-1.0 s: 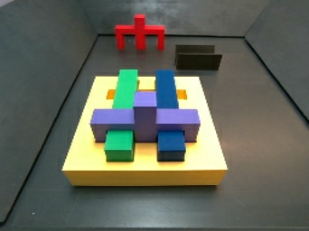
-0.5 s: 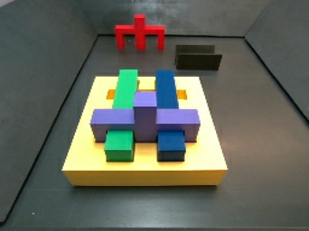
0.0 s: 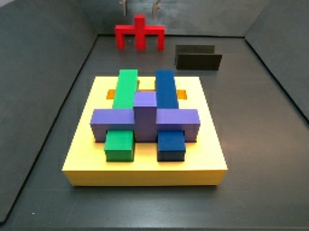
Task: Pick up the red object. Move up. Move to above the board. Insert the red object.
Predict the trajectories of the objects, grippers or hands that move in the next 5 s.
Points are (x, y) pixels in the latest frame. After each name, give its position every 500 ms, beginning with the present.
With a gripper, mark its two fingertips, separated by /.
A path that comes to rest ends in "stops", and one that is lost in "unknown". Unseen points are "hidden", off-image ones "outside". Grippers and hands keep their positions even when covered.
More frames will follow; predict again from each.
red three-pronged block: (140, 33) (140, 33) (139, 32) (137, 31) (137, 32) (137, 31) (136, 20) (135, 0) hidden hidden (147, 0)
robot gripper: (125, 16)/(154, 18) (125, 20)/(153, 22) (127, 20)/(149, 22) (129, 21)/(145, 22) (130, 21)/(142, 22) (131, 21)/(143, 22) (131, 19)/(143, 20) outside outside outside outside

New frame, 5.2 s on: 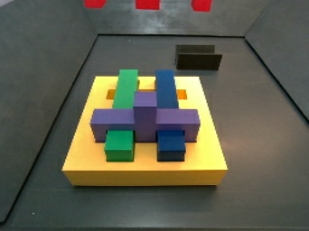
red three-pronged block: (147, 0) (146, 11) (143, 46) (143, 59) (143, 60) (142, 63) (147, 67) (147, 70) (145, 72) (147, 73) (148, 82)
robot gripper: outside outside (131, 29)/(155, 29) (130, 44)/(154, 44) (131, 45)/(154, 46) (130, 49)/(152, 49) (136, 54)/(159, 54) (136, 57)/(158, 57) (134, 60)/(156, 60) (136, 61)/(158, 61) (138, 70)/(160, 71)

